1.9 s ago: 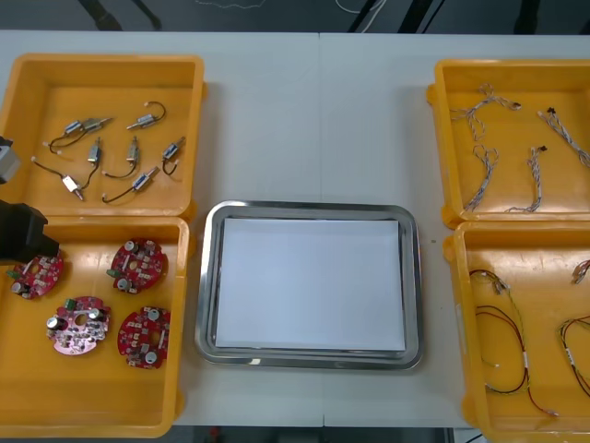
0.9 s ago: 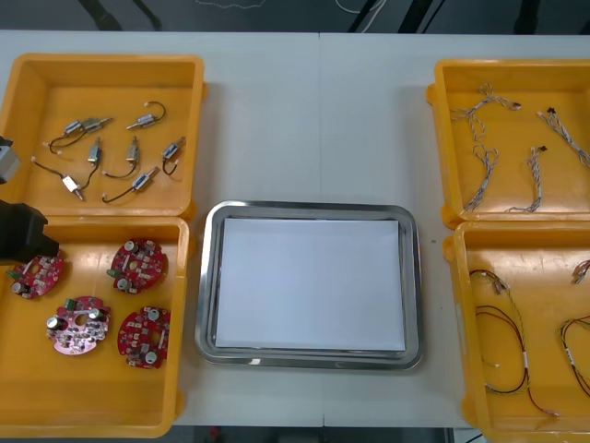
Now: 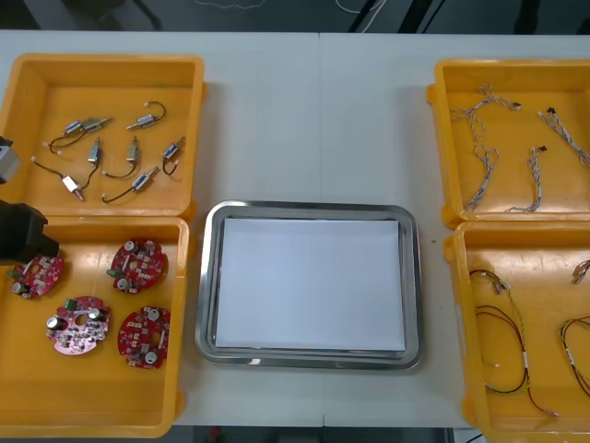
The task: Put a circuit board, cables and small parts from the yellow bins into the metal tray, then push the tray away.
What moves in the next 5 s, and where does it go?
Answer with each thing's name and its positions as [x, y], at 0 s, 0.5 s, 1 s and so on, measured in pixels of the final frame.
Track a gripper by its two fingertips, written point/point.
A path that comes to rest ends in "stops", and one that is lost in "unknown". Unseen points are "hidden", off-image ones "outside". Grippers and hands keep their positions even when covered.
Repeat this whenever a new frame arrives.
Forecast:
robot's left gripper: [54, 252]/[19, 255] [54, 252]/[19, 255] [54, 252]/[19, 255] [54, 252]/[19, 255] [54, 252]/[19, 255] [54, 252]/[19, 255] [58, 265]/[24, 267] [66, 267]/[33, 271] [55, 277]/[21, 280] [71, 281]/[39, 283] [78, 289]/[47, 291]
robot's right gripper: outside outside outside outside outside outside outside outside [571, 340]/outside [564, 347]/outside [546, 353]/[578, 356]

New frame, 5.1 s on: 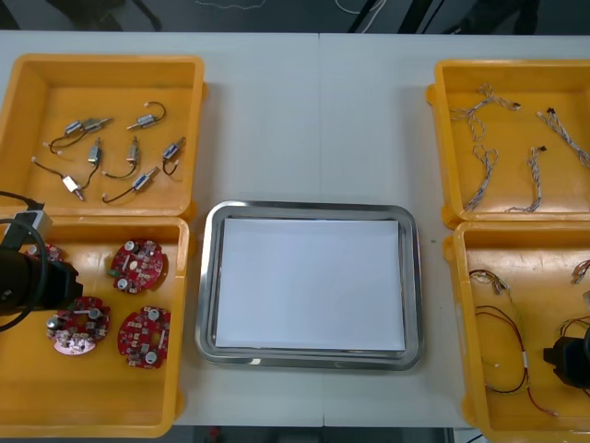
round red circuit board: [78, 325] [78, 325] [78, 325] [78, 325] [78, 325] [79, 326] [79, 326] [85, 328] [53, 312] [57, 303] [108, 288]
red, black and yellow cable: [579, 356] [579, 356] [581, 360] hidden hidden hidden [586, 277] [544, 291] [503, 290] [491, 287] [497, 284]
robot's left gripper: [79, 291]/[48, 293] [80, 301]/[50, 302] [83, 303]/[53, 303] [85, 306]/[54, 306] [84, 305]/[54, 305] [87, 308]/[57, 307] [74, 307]/[70, 307] [80, 310]/[76, 310] [41, 298]/[35, 298] [42, 276]/[36, 276] [106, 265]/[101, 265]
robot's right gripper: [545, 354]/[577, 357] [548, 355]/[574, 358] [559, 354]/[560, 355] outside outside outside [578, 281]/[579, 280] [520, 281]/[521, 280] [473, 287]/[474, 286] [467, 280]/[468, 279] [474, 278]/[474, 277]

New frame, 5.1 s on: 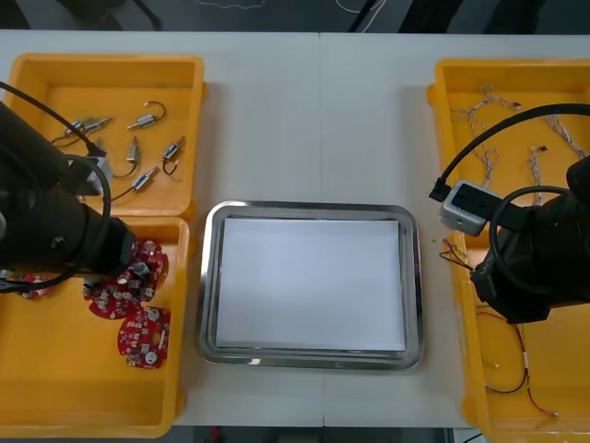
round red circuit board: [118, 285] [188, 289] [228, 303] [240, 307] [245, 314] stops
red, black and yellow cable: [498, 283] [502, 275] [507, 278] [507, 280] [507, 280] [497, 280] [487, 281] [478, 281] hidden hidden hidden
robot's left gripper: [116, 263]/[110, 263] [185, 266]/[180, 265] [223, 279]/[218, 278] [237, 286]/[233, 285] [242, 295]/[238, 294] [251, 295]/[231, 292] [257, 295]/[228, 290] [247, 260]/[216, 263] [195, 213]/[162, 224] [117, 184]/[84, 201] [64, 170]/[33, 190]
robot's right gripper: [475, 278]/[476, 276] [480, 268]/[481, 267] [486, 269]/[487, 268] [486, 271]/[487, 270] [486, 271]/[487, 269] [486, 270]/[487, 269] [485, 271]/[486, 270] [456, 276]/[457, 275] [386, 283]/[387, 282] [349, 298]/[349, 297] [344, 321]/[345, 320]

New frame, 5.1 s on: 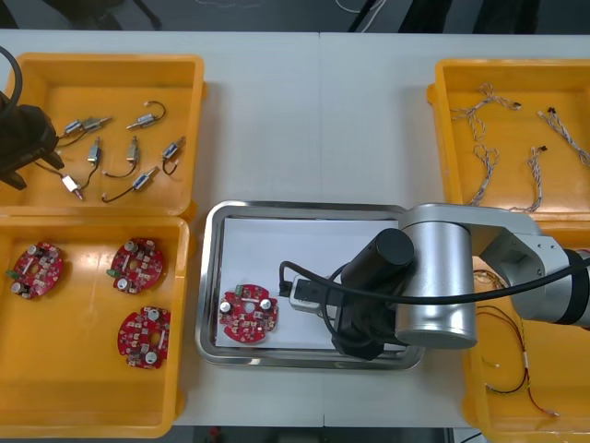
small silver solenoid with black wire: [65, 181] [65, 181] [65, 181] [65, 181] [65, 181] [65, 181] [65, 181] [64, 180] [61, 177] [57, 174] [85, 150]
robot's left gripper: [59, 168]/[27, 185] [45, 152]/[17, 170] [53, 161]/[26, 178] [75, 176]/[49, 192] [88, 172]/[62, 187] [88, 177]/[62, 190] [85, 181]/[59, 194] [91, 187]/[65, 199] [82, 192]/[75, 195] [74, 185]/[67, 188] [79, 158]/[70, 161]
robot's right gripper: [342, 323]/[342, 322] [332, 331]/[337, 302] [326, 328]/[331, 297] [341, 298]/[348, 265] [415, 260]/[433, 230] [484, 223]/[513, 203] [543, 197]/[577, 190] [562, 196]/outside [567, 170]/outside [544, 161]/[576, 163] [533, 178]/[562, 179]

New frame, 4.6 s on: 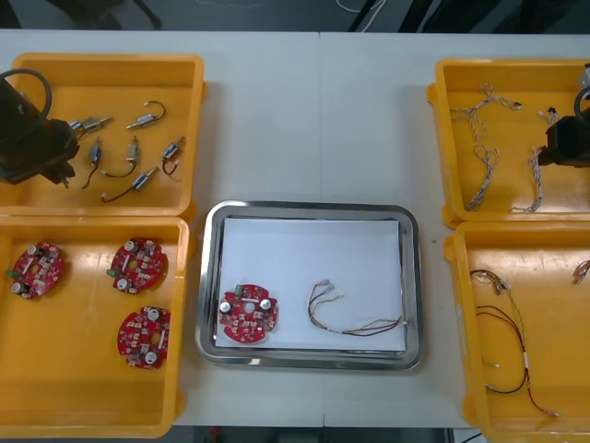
small silver solenoid with black wire: [55, 165] [93, 147] [137, 137] [208, 176] [244, 214] hidden hidden hidden [254, 245] stops
twisted white and grey cable: [534, 181] [534, 181] [534, 181] [534, 181] [534, 181] [532, 181] [530, 182] [530, 184] [525, 181] [509, 191] [485, 226]
robot's left gripper: [72, 178]/[65, 182] [85, 152]/[76, 154] [154, 141]/[145, 144] [226, 188]/[217, 189] [263, 229]/[255, 229] [262, 249]/[254, 248] [261, 255]/[253, 255] [270, 257]/[242, 255] [254, 235]/[223, 235] [205, 197]/[171, 202] [156, 174]/[122, 181]
robot's right gripper: [540, 163]/[571, 165] [530, 181]/[559, 183] [523, 184]/[552, 185] [518, 185]/[545, 187] [514, 189]/[541, 192] [517, 192]/[536, 194] [524, 191]/[525, 191] [532, 190]/[533, 190] [527, 184]/[528, 184] [507, 185]/[508, 184] [493, 220]/[493, 219]

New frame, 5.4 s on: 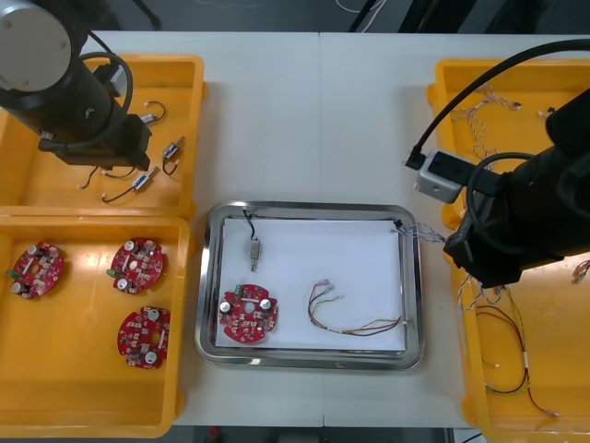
twisted white and grey cable: [455, 254] [404, 265] [367, 251] [356, 244] [351, 257] [356, 257] [360, 256] stops
small silver solenoid with black wire: [136, 185] [136, 185] [136, 185] [136, 185] [136, 185] [141, 184] [141, 184] [138, 172] [133, 162] [127, 152] [139, 150]
robot's left gripper: [146, 168]/[115, 168] [143, 165]/[116, 159] [146, 165]/[120, 160] [153, 180]/[127, 171] [158, 188]/[134, 181] [151, 186]/[144, 184] [152, 186]/[144, 184] [151, 173]/[143, 171] [146, 163]/[138, 160] [142, 154]/[133, 151] [163, 153]/[153, 152]
robot's right gripper: [449, 249]/[449, 248] [397, 258]/[397, 257] [363, 243]/[363, 243] [354, 236]/[354, 235] [348, 249]/[348, 248] [353, 246]/[353, 245] [359, 257]/[358, 228] [362, 259]/[360, 231] [358, 257]/[362, 225] [372, 248]/[387, 216] [435, 216]/[462, 195]

